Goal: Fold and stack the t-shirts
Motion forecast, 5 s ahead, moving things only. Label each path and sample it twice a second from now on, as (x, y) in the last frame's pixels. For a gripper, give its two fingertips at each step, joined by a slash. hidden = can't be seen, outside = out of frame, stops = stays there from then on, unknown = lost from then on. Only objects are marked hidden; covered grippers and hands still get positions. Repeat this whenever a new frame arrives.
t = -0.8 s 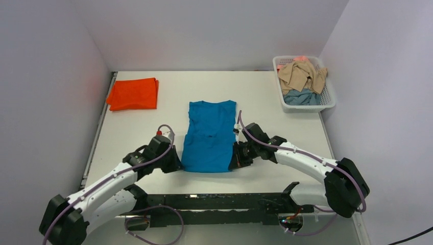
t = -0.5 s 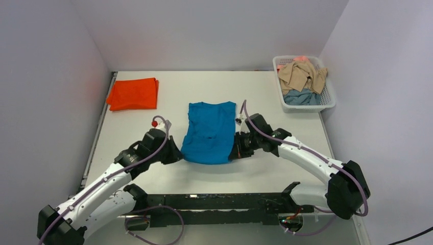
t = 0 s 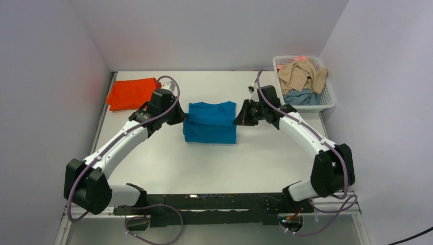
blue t-shirt: (210, 122) (210, 120) (210, 118) (211, 117) (212, 115) (213, 133) (212, 141) (212, 141) (216, 141) (210, 136) (176, 107)
robot's left gripper: (186, 117)/(186, 117) (186, 103)/(186, 103) (182, 99)/(192, 95) (188, 98)/(202, 92) (194, 100)/(206, 95) (191, 119)/(204, 113) (183, 119)/(199, 115) (183, 140)/(200, 137) (198, 137)/(204, 136) (194, 128)/(195, 128) (164, 93)/(164, 93)
robot's right gripper: (234, 123)/(234, 123) (233, 108)/(233, 108) (228, 97)/(240, 102) (222, 98)/(233, 102) (217, 95)/(227, 101) (216, 111)/(227, 117) (227, 106)/(241, 111) (257, 112)/(273, 121) (265, 116)/(283, 125) (268, 117)/(286, 126) (269, 118)/(288, 126)

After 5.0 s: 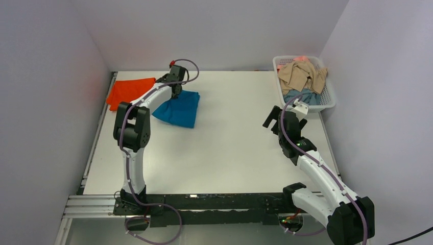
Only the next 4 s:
blue t-shirt: (177, 108) (155, 92) (149, 86) (146, 85) (143, 84) (138, 90) (134, 91) stops
robot's left gripper: (166, 95)/(166, 96) (145, 79)/(145, 79) (142, 71)/(142, 71) (138, 67)/(139, 68) (135, 68)/(135, 68) (122, 77)/(128, 78) (112, 78)/(131, 77) (145, 101)/(163, 96) (160, 131)/(178, 127)

